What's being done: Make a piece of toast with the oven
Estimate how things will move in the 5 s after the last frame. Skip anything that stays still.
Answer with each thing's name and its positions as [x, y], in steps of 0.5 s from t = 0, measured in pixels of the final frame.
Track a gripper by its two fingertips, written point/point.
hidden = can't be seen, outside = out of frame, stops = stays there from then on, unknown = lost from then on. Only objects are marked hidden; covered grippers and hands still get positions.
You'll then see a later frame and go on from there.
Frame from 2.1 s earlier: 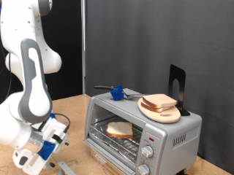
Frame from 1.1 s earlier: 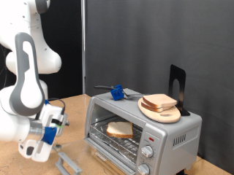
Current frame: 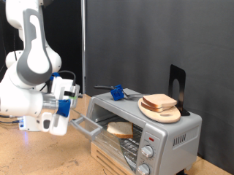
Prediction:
glass oven door with handle: [104, 141] [112, 135] [114, 133] stops
gripper: [77, 118]/[81, 100] [86, 105]/[88, 87] [86, 102]/[90, 85] [77, 106]/[81, 88] [74, 100]/[77, 81] [67, 95]/[70, 74] [66, 97]/[69, 75] [71, 105]/[76, 82] [81, 125]/[87, 101] [87, 137]/[94, 114] [88, 138]/[96, 118]

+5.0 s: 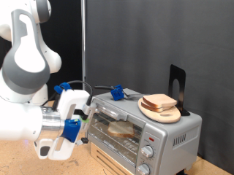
gripper: [88, 138]/[96, 118] [90, 141]/[99, 122] [101, 169]/[111, 148] outside/[121, 159] outside/[123, 165] outside/[127, 169] outside/[130, 170] outside/[138, 168] outside/[143, 166] outside/[146, 166] [142, 174]/[146, 167]

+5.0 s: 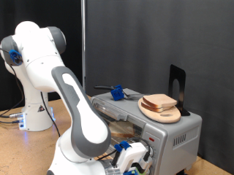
gripper: [142, 174]/[146, 167] [142, 173]/[145, 168] [142, 172]/[145, 168] [142, 172]/[145, 168] [143, 173]/[144, 167] [142, 173]/[142, 167] [142, 173]/[142, 167] [140, 172]/[141, 166] [137, 173]/[138, 168] [130, 167]/[130, 162] [124, 162]/[124, 158]

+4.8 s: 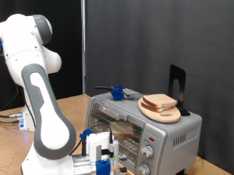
gripper: [126, 167]/[126, 162] [123, 165]/[123, 161] outside outside outside outside/[139, 170] outside/[142, 161] outside/[141, 159] outside/[141, 168] [140, 173]/[140, 172] [140, 174]/[140, 173]

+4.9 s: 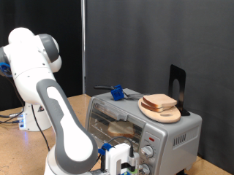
gripper: [141, 173]/[141, 173] outside/[140, 168] outside/[140, 160] outside/[142, 165] outside/[143, 164] outside/[143, 166] outside/[141, 173] [141, 174]/[141, 174] outside outside [131, 168]/[131, 168]

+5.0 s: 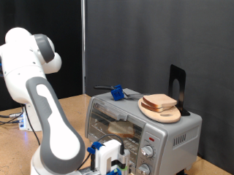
gripper: [131, 168]/[131, 168] [125, 164]/[125, 164] [129, 163]/[129, 163] [136, 172]/[138, 159] [139, 174]/[141, 155] [139, 174]/[141, 154] [140, 173]/[141, 166] [141, 171]/[141, 171] [141, 172]/[141, 172] stops

